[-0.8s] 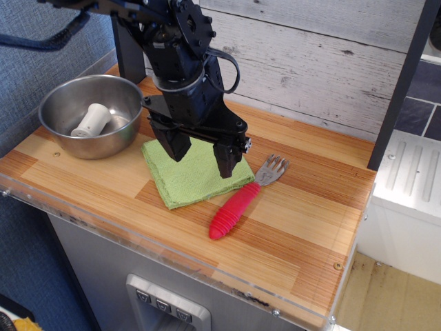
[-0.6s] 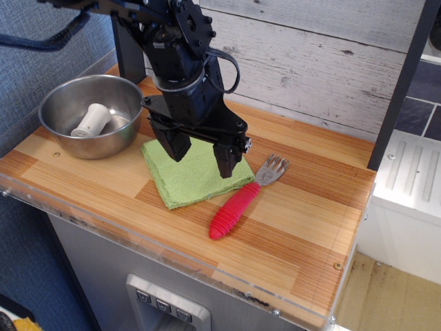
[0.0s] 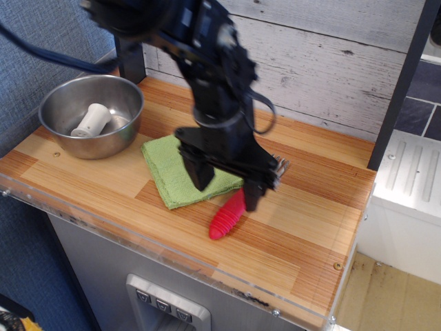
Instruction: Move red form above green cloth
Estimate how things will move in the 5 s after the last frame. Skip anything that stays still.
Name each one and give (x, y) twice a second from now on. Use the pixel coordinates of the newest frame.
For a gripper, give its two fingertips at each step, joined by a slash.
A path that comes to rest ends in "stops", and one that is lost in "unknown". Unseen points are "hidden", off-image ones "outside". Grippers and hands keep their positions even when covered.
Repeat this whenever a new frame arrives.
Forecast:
red-handled fork: (247, 197) (248, 198) (257, 205) (260, 208) (250, 213) (256, 208) (295, 168) (301, 147) (290, 134) (278, 128) (271, 133)
black robot gripper: (202, 190)/(250, 210) (229, 204)/(275, 228) (228, 208)/(273, 232) (229, 212)/(269, 233) (226, 220)/(254, 236) (237, 218)/(261, 230) (278, 184)/(307, 187) (291, 166)/(319, 159) (289, 154)/(310, 140) (281, 147)/(296, 132) (277, 151)/(288, 134)

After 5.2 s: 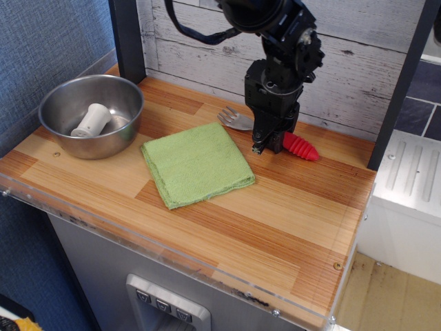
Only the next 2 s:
black robot gripper: (276, 152)/(287, 136) (272, 151)/(294, 121) (269, 135)/(296, 103) (266, 119)/(298, 85) (264, 110)/(299, 74)

